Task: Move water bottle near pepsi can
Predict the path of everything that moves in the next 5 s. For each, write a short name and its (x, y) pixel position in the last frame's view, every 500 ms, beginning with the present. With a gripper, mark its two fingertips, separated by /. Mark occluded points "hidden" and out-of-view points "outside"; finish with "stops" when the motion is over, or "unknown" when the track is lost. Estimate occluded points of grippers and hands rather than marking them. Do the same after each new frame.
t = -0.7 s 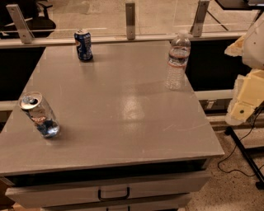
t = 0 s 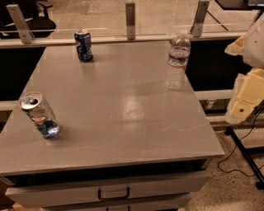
clear plastic water bottle: (178, 62) (178, 62) (178, 62) (178, 62) (178, 62) (178, 62) (175, 59) (169, 55) (164, 52) (139, 37) (121, 28)
robot gripper with yellow fingers: (231, 120)/(226, 50) (216, 107)/(217, 47) (201, 95)/(207, 43) (188, 84)/(197, 43) (180, 76)/(187, 47) (172, 69)/(177, 52) (166, 63)/(170, 51) (162, 57)/(164, 46) (157, 52)/(159, 42) (132, 39)/(134, 28) (115, 31)/(117, 20)

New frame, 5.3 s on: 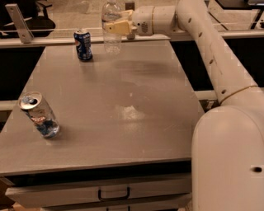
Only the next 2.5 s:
clear plastic water bottle: (112, 25) (107, 32) (104, 37) (101, 39) (98, 40) (98, 40)
robot gripper with yellow fingers: (106, 27)/(108, 17) (101, 33)/(103, 24) (97, 37)/(99, 28) (93, 40)/(95, 30) (89, 42)/(92, 32) (96, 46)/(114, 24)

